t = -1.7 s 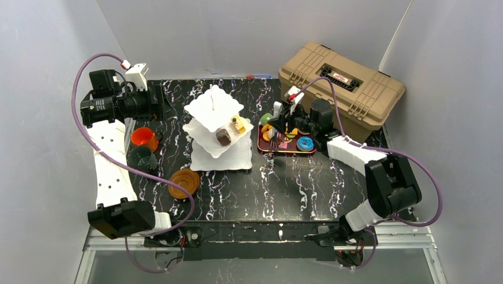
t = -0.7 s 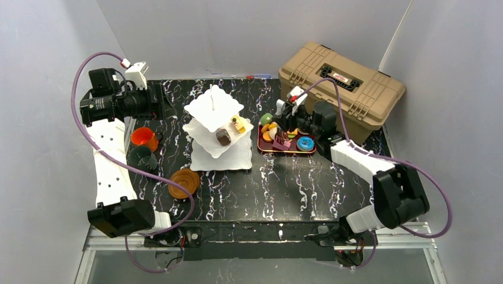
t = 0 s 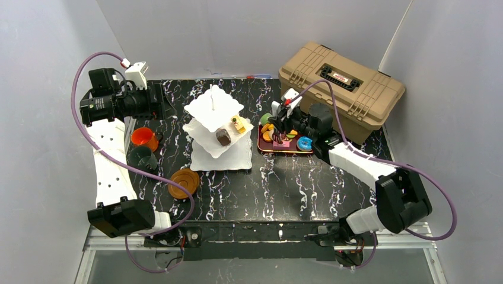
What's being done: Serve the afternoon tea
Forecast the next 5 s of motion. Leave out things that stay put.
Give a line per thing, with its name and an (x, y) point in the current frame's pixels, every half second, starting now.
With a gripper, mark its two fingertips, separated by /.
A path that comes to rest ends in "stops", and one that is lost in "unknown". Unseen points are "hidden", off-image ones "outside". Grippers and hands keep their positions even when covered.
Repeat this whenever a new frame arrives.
metal serving tongs: (278, 132) (278, 135) (278, 136) (279, 136) (282, 135) (279, 133) (264, 139) (255, 143) (254, 145) (255, 141) (261, 133)
pink cake slice: (281, 144) (282, 144) (282, 144) (284, 145) (284, 143) (278, 142) (260, 147) (249, 150) (245, 151) (243, 152) (240, 153)
robot's right gripper: (268, 118)/(274, 112) (266, 122)/(273, 115) (268, 123)/(274, 116) (269, 124)/(273, 119) (276, 121)/(281, 116) (275, 116)/(280, 112) (254, 124)/(259, 120) (259, 126)/(265, 126) (262, 126)/(268, 126) (259, 125)/(267, 126) (271, 113)/(279, 114)

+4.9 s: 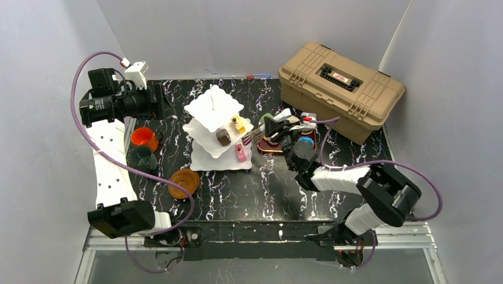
metal serving tongs: (256, 135) (279, 127) (281, 133) (278, 133) (277, 131) (276, 129) (269, 135) (257, 149) (245, 155) (241, 153) (240, 154)
round white pastry: (273, 139) (273, 139) (273, 138) (274, 138) (274, 138) (273, 135) (265, 141) (251, 155) (237, 161) (233, 157) (232, 158)
robot's right gripper: (267, 116)/(275, 117) (290, 109)/(299, 111) (289, 113)/(300, 115) (283, 112)/(294, 113) (281, 110)/(290, 111) (282, 105)/(291, 104) (276, 113)/(285, 112) (255, 136)/(263, 134) (245, 135)/(254, 134) (243, 135)/(251, 134) (240, 136)/(251, 134)

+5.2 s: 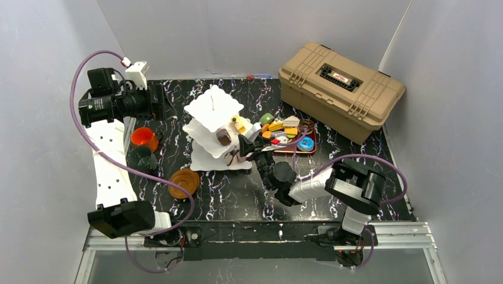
metal serving tongs: (239, 154) (256, 155) (274, 145) (281, 141) (280, 142) (281, 141) (281, 141) (281, 143) (281, 144) (280, 145) (283, 140)
brown chocolate roll cake: (223, 137) (223, 137) (223, 137) (223, 137) (223, 137) (223, 137) (223, 137) (226, 138) (232, 139) (230, 128) (229, 126)
pink cake slice: (240, 153) (240, 153) (240, 153) (240, 153) (240, 153) (240, 153) (240, 153) (243, 152) (247, 151) (245, 142) (243, 139)
round white pastry: (230, 158) (230, 158) (230, 158) (230, 158) (230, 158) (230, 158) (230, 158) (233, 158) (239, 158) (237, 149) (236, 147)
yellow cake slice: (238, 125) (238, 125) (238, 125) (238, 125) (238, 125) (238, 125) (238, 125) (239, 124) (242, 123) (238, 114) (234, 112)
robot's left gripper: (155, 110)/(176, 112) (164, 106)/(182, 108) (192, 89)/(206, 101) (208, 78)/(211, 106) (212, 75)/(209, 105) (221, 78)/(215, 101) (215, 84)/(211, 96) (213, 91)/(212, 94) (210, 92)/(210, 94) (205, 85)/(205, 87) (204, 93)/(204, 95)
robot's right gripper: (240, 133)/(251, 132) (260, 132)/(268, 131) (287, 119)/(295, 119) (289, 120)/(297, 120) (289, 119)/(297, 120) (292, 118)/(299, 119) (292, 119)/(300, 120) (292, 121)/(299, 122) (291, 121)/(298, 123) (290, 123)/(297, 124) (292, 119)/(300, 120)

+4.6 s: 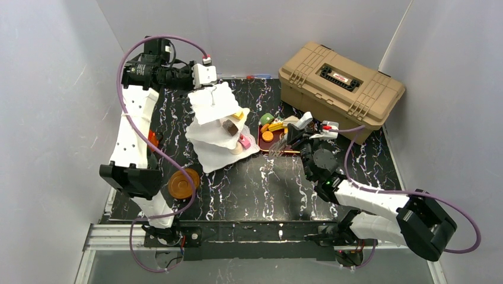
white tiered cake stand: (219, 129) (216, 128) (211, 125) stops
metal serving tongs: (280, 145) (284, 139) (286, 137) (287, 136) (287, 133) (291, 129) (300, 127) (300, 126) (294, 125) (288, 127) (287, 126)
brown chocolate roll cake: (230, 127) (228, 126) (225, 119) stops
round white pastry: (237, 148) (235, 146) (231, 138) stops
robot's left gripper: (205, 86)/(205, 88) (203, 91)/(204, 93) (201, 82)/(202, 84) (200, 83)/(201, 84) (191, 86)/(208, 96) (180, 85)/(204, 97) (176, 95)/(201, 104) stops
robot's right gripper: (290, 123)/(298, 124) (292, 116)/(300, 117) (292, 114)/(300, 115) (294, 114)/(302, 115) (292, 112)/(300, 113) (297, 107)/(305, 107) (303, 110)/(313, 110) (299, 112)/(309, 111) (294, 112)/(302, 110) (285, 116)/(292, 112) (278, 104)/(285, 100)

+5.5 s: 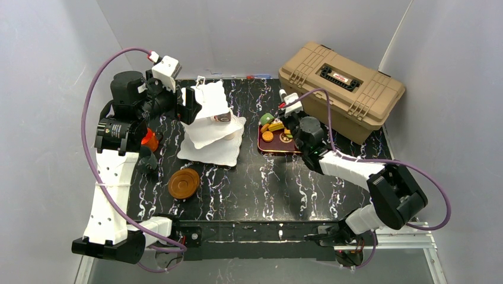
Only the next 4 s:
metal serving tongs: (286, 122) (289, 124) (292, 126) (291, 124) (292, 125) (294, 126) (300, 130) (304, 134) (303, 137)
robot's right gripper: (283, 106)/(291, 103) (291, 108)/(298, 105) (289, 110)/(302, 105) (294, 115)/(304, 111) (301, 114)/(306, 112) (301, 116)/(306, 114) (300, 116)/(314, 111) (303, 119)/(314, 116) (302, 124)/(313, 122)

